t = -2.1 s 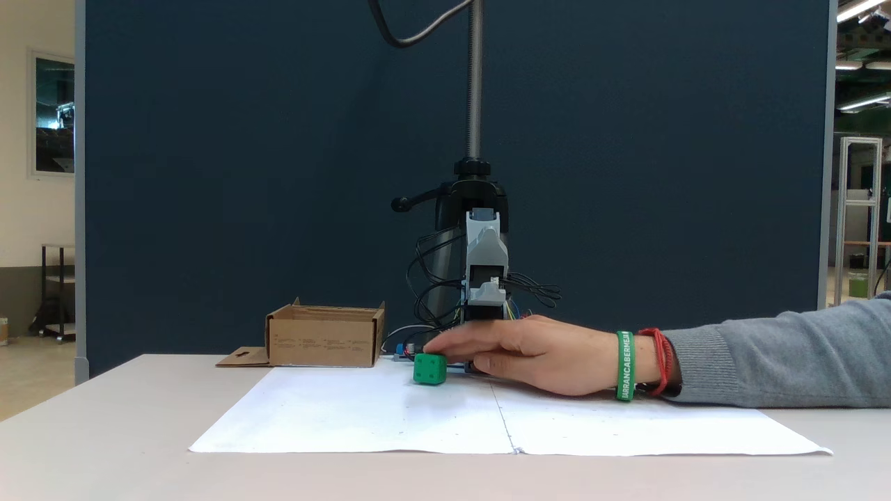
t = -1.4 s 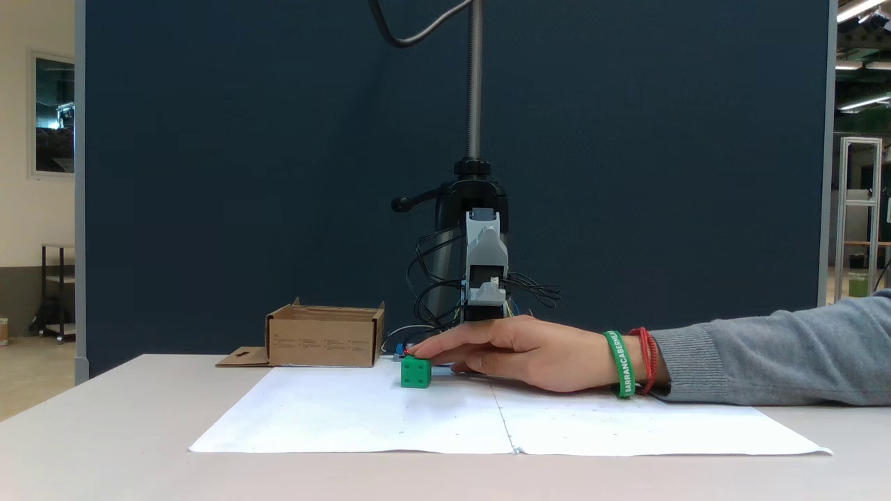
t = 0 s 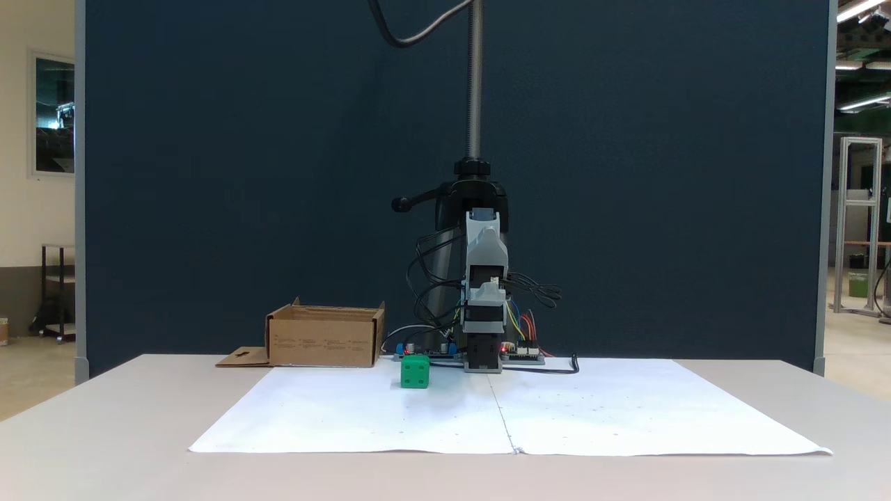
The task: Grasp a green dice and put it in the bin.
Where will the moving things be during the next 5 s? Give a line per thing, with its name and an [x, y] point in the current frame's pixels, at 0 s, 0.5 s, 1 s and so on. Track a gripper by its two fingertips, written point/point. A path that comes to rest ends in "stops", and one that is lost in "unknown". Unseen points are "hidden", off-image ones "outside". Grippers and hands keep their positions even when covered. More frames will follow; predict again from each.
robot gripper: [489, 231]/[487, 227] [491, 231]/[490, 227] [488, 236]/[488, 230] [477, 275]/[473, 255] [465, 318]/[456, 282] [453, 343]/[436, 299] [442, 318]/[413, 293] [444, 316]/[422, 310] [439, 323]/[426, 326] [424, 336]/[407, 333] [432, 340]/[427, 340]

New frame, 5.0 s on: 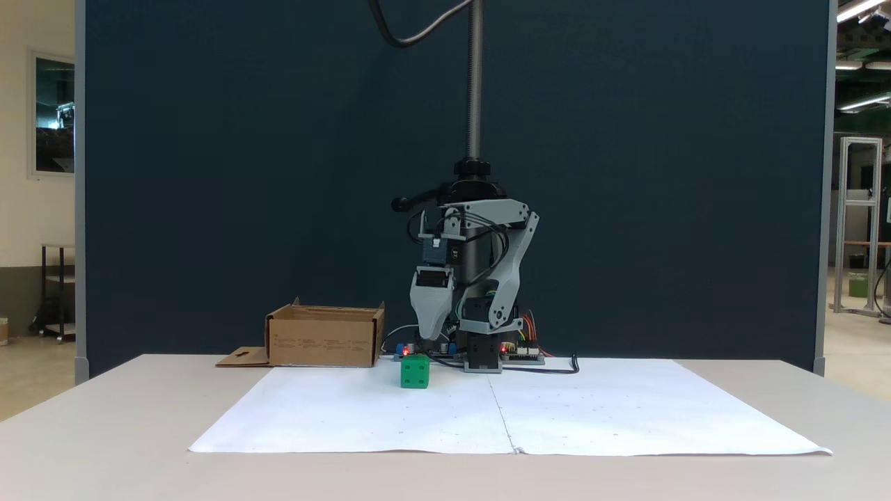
green dice: [415, 372] [415, 372] [415, 372] [415, 372] [415, 372] [415, 372] [399, 358] [355, 305] [317, 263] [322, 264] hidden
robot gripper: [433, 340]/[427, 340] [423, 354]/[419, 354] [417, 369]/[413, 371] [416, 373]/[409, 378] [415, 377]/[405, 384] [414, 379]/[406, 388] [400, 367]/[387, 370] [361, 321]/[330, 303] [320, 282]/[293, 258] [329, 283]/[303, 261] [332, 287]/[301, 260]

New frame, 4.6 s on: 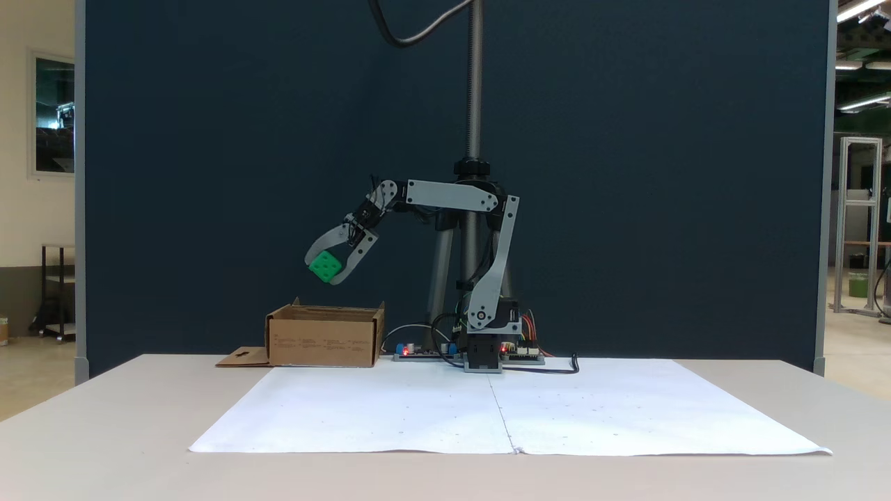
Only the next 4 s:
robot gripper: [333, 284]/[306, 263] [332, 287]/[300, 260] [353, 294]/[324, 259] [409, 304]/[392, 262] [464, 315]/[460, 265] [479, 339]/[478, 304] [485, 365]/[485, 351] [487, 326]/[487, 319] [486, 261]/[486, 254]

